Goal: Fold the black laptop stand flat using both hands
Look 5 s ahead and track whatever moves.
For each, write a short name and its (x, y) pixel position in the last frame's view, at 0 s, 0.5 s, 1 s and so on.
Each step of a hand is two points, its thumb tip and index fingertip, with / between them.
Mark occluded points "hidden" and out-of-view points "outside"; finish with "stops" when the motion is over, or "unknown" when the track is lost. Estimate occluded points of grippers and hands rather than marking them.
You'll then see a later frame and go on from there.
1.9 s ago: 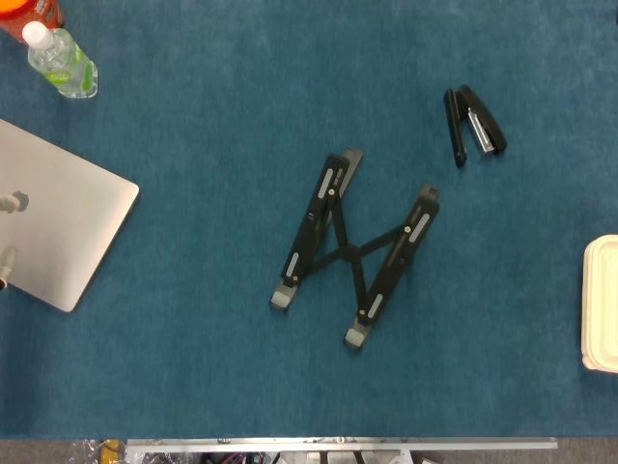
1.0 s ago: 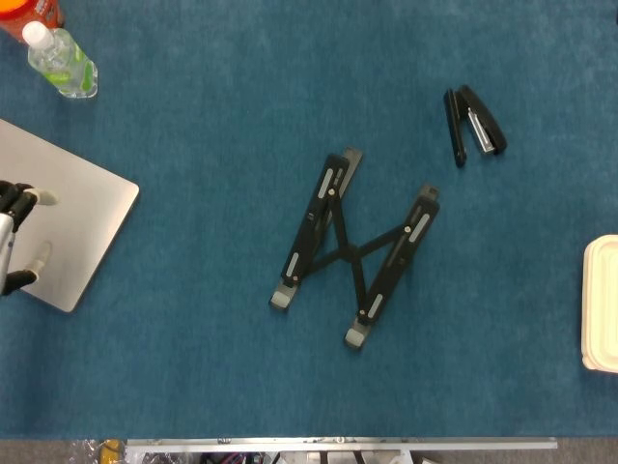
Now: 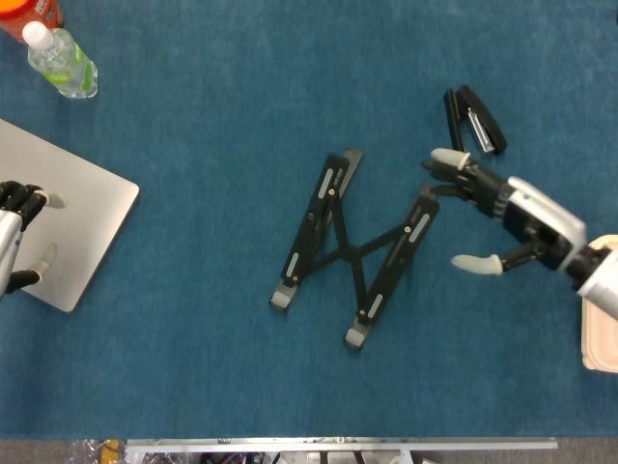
black folding laptop stand: (352, 248) (352, 248) (344, 254) (342, 259) (340, 262) stops
left robot hand: (53, 246)/(66, 204) (53, 245)/(65, 204) (72, 247)/(84, 206) (139, 252)/(159, 209) (212, 261)/(241, 221) (269, 264)/(303, 229) (284, 265)/(320, 234) (275, 272)/(312, 242) (268, 282)/(305, 251) stops
right robot hand: (453, 260)/(433, 154) (422, 258)/(405, 162) (409, 295)/(376, 192) (396, 333)/(346, 224) (386, 357)/(326, 246) (382, 363)/(319, 251) (380, 361)/(318, 250) (380, 357)/(320, 247) (388, 355)/(329, 245) (408, 359)/(354, 254) (409, 361)/(361, 264)

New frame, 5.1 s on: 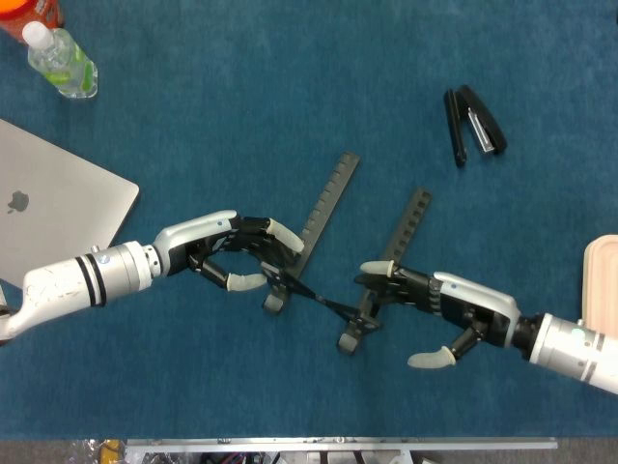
black folding laptop stand: (340, 264) (340, 264) (341, 265) (343, 264) (344, 263) (345, 261) (346, 258) (347, 253) stops
left robot hand: (266, 278)/(301, 248) (267, 277)/(303, 246) (270, 276)/(306, 244) (288, 275)/(323, 244) (319, 261)/(352, 231) (339, 247)/(371, 216) (336, 216)/(363, 187) (312, 186)/(335, 158) (286, 212)/(309, 180) (248, 234)/(282, 192) (207, 223)/(252, 166)
right robot hand: (408, 362)/(361, 267) (398, 369)/(351, 279) (401, 371)/(351, 281) (428, 345)/(380, 243) (458, 323)/(414, 210) (468, 324)/(423, 206) (473, 327)/(426, 208) (471, 325)/(425, 206) (466, 320)/(423, 204) (459, 315)/(416, 210) (462, 296)/(406, 207)

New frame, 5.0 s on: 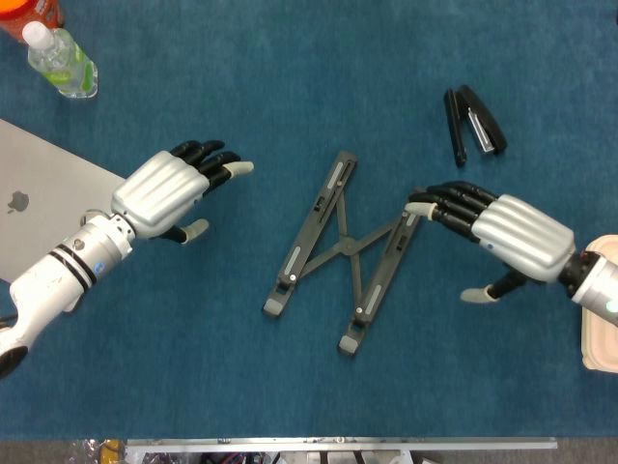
black folding laptop stand: (348, 251) (348, 251) (348, 251) (348, 251) (325, 248) (309, 246) stops
left robot hand: (207, 223)/(252, 166) (211, 231)/(257, 171) (203, 219)/(247, 157) (185, 213)/(228, 148) (173, 212)/(214, 147) (179, 218)/(221, 154) (207, 238)/(253, 178) (226, 239)/(270, 180) (229, 239)/(274, 177) (224, 238)/(271, 177) (227, 242)/(273, 180)
right robot hand: (462, 296)/(406, 207) (458, 264)/(399, 191) (450, 245)/(390, 179) (420, 235)/(357, 177) (389, 221)/(326, 162) (372, 216)/(311, 155) (373, 230)/(312, 173) stops

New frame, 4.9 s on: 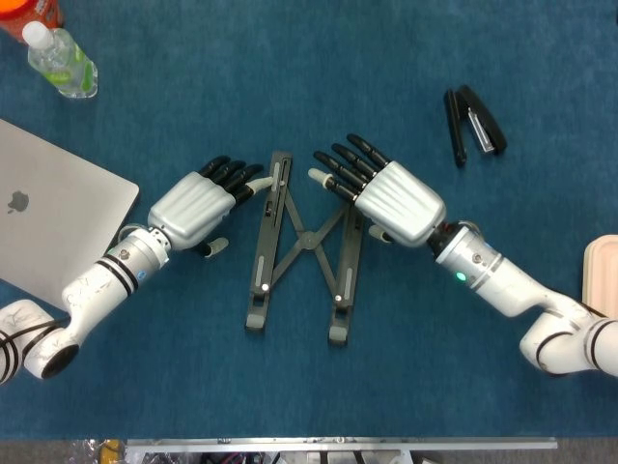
black folding laptop stand: (307, 246) (307, 246) (296, 249) (287, 249) stops
left robot hand: (227, 242)/(273, 180) (228, 243)/(273, 181) (231, 245)/(275, 182) (235, 247)/(280, 184) (241, 251)/(287, 188) (248, 254)/(293, 192) (231, 240)/(271, 176) (176, 210)/(210, 132) (130, 208)/(152, 121) (119, 211)/(140, 120) (121, 211)/(138, 121)
right robot hand: (370, 229)/(309, 172) (365, 230)/(303, 173) (352, 231)/(289, 174) (342, 230)/(278, 173) (333, 230)/(269, 172) (325, 230)/(262, 171) (329, 231)/(267, 173) (328, 239)/(261, 174) (321, 257)/(233, 212) (318, 262)/(223, 239) (323, 265)/(230, 248)

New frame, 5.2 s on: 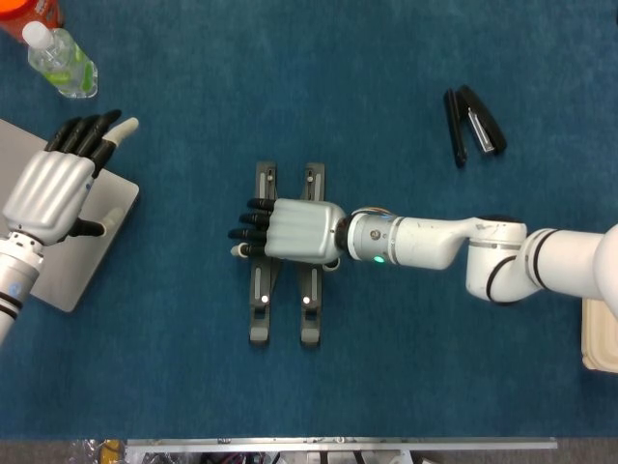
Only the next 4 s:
left robot hand: (122, 211)/(137, 122) (122, 211)/(136, 123) (125, 212)/(139, 125) (130, 212)/(145, 124) (135, 213)/(151, 126) (141, 212)/(157, 126) (121, 208)/(148, 113) (83, 189)/(89, 99) (57, 220)/(54, 128)
right robot hand: (324, 267)/(233, 251) (322, 269)/(229, 251) (319, 270)/(227, 248) (317, 267)/(230, 243) (316, 262)/(237, 237) (322, 261)/(232, 234) (353, 222)/(274, 167) (490, 170)/(466, 66) outside

